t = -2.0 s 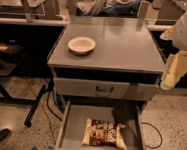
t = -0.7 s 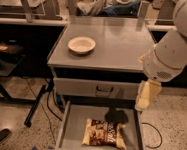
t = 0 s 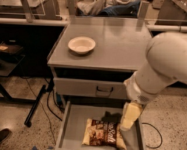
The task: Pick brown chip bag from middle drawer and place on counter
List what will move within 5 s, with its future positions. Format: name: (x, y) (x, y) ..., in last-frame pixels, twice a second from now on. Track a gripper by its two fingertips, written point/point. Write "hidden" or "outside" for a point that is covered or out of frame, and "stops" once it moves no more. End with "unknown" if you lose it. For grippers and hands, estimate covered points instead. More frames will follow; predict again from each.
robot gripper: (124, 129)/(125, 83) (115, 134)/(116, 91) (112, 137)/(114, 94) (105, 141)/(108, 103) (102, 144)/(105, 108) (98, 146)/(102, 114) (97, 147)/(101, 117) (98, 148)/(102, 120) (101, 148)/(105, 122) (104, 148)/(108, 124) (105, 149)/(110, 126)

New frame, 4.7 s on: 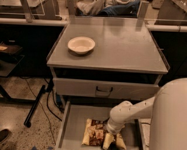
brown chip bag: (104, 134) (104, 134) (104, 134) (104, 134) (104, 133) (109, 130) (115, 126) (122, 125) (137, 125) (137, 122) (143, 118)
robot gripper: (105, 149)/(109, 125) (106, 149)/(110, 127) (107, 147)/(110, 130) (107, 143)/(110, 134) (108, 142)/(109, 136) (113, 138)/(115, 132) (118, 134)/(120, 128) (126, 132)/(128, 125) (141, 132)/(143, 125) (142, 130)/(143, 123) (147, 126)/(149, 119)

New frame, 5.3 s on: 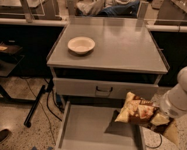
brown chip bag: (148, 115) (154, 110) (157, 98) (159, 81) (158, 76) (150, 64) (135, 50) (130, 49) (124, 47) stops
robot gripper: (153, 123)/(154, 116) (157, 120)/(158, 112) (160, 108)/(161, 100) (162, 91)/(163, 84) (162, 86)/(163, 78) (154, 73)/(154, 65) (139, 57)/(140, 50) (134, 55)/(135, 48) (128, 53)/(130, 46) stops

